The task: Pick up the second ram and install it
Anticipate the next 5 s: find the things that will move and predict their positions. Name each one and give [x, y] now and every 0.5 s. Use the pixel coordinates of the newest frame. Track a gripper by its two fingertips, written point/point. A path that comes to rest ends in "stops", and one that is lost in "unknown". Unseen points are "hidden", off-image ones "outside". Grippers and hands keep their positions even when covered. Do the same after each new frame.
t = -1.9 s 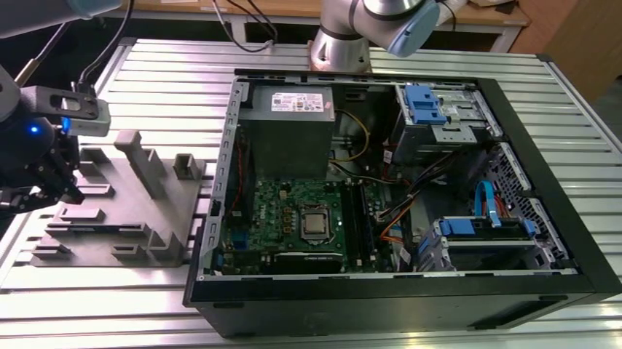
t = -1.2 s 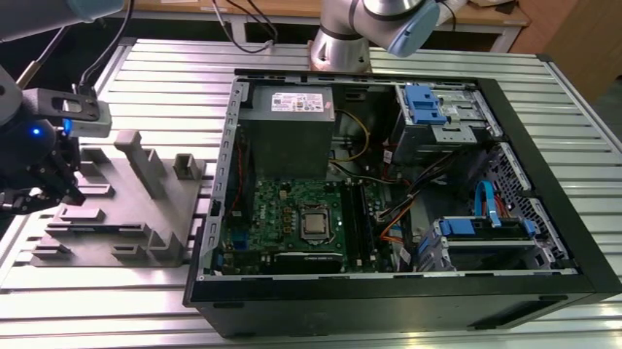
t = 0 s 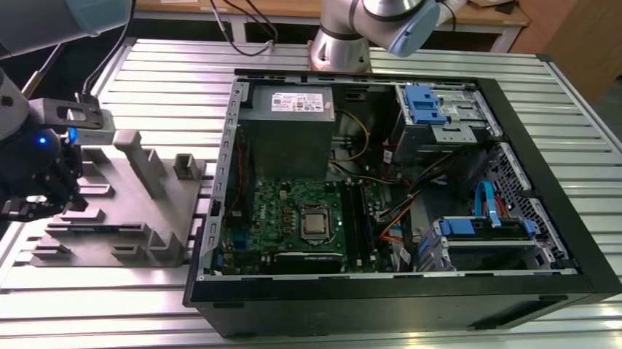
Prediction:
gripper: [83, 219]/[83, 219] [83, 223]/[83, 223] [83, 227]/[83, 227] [83, 229]/[83, 229] [83, 231]/[83, 231] [85, 234]/[85, 234] stops

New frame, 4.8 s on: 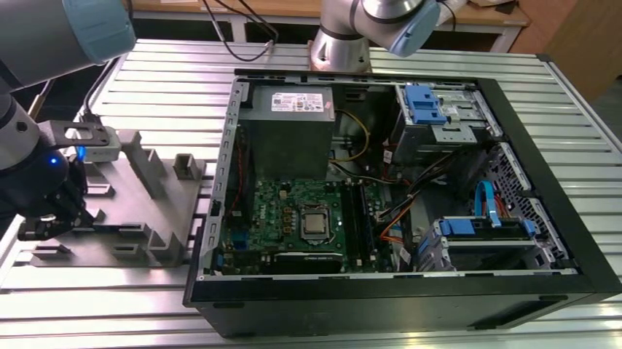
gripper: [90, 234]/[90, 234] [91, 232]/[89, 236] [93, 226]/[87, 242] [94, 223]/[86, 245] [95, 224]/[88, 246] [95, 225]/[88, 247] [95, 227]/[88, 249] [96, 228]/[89, 250] [96, 228]/[89, 250] [96, 228]/[89, 250] [95, 233]/[91, 245]

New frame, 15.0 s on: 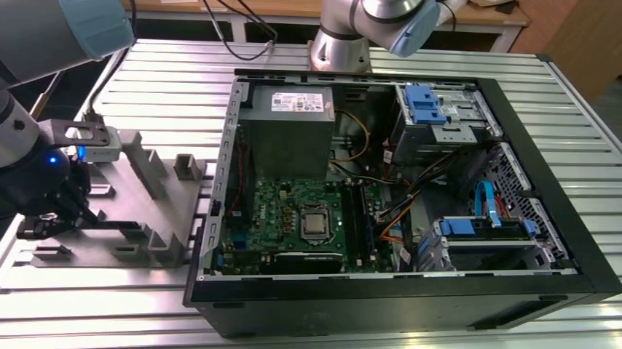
RAM stick: [92, 225] [90, 223] [89, 222] [88, 221] [88, 220] [86, 218] [81, 214] [77, 210] [73, 206] [69, 201] [62, 193]
gripper: [92, 233]/[92, 233] [90, 231]/[90, 231] [89, 230]/[89, 230] [88, 230]/[88, 230] [87, 229]/[87, 229] [84, 226]/[84, 226] [81, 223]/[81, 223] [76, 219]/[76, 219] [71, 215]/[71, 215] [66, 210]/[66, 210] [59, 204]/[59, 204]

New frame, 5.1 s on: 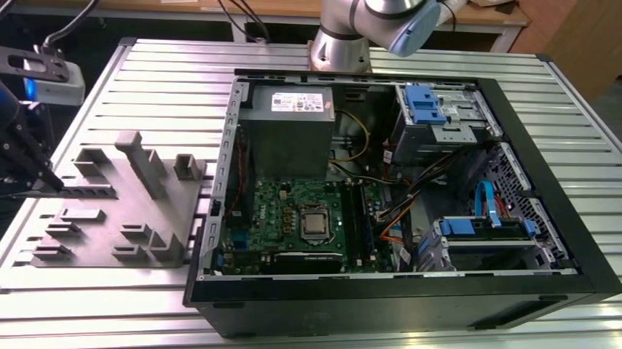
RAM stick: [60, 192] [53, 185] [45, 177] [35, 168] [25, 159] [16, 150] [12, 145] [8, 140] [4, 135] [7, 133] [16, 133]
gripper: [57, 203]/[57, 203] [49, 195]/[49, 195] [41, 189]/[41, 189] [30, 179]/[30, 179] [20, 170]/[20, 170] [10, 161]/[10, 161] outside outside outside outside [5, 145]/[5, 145]

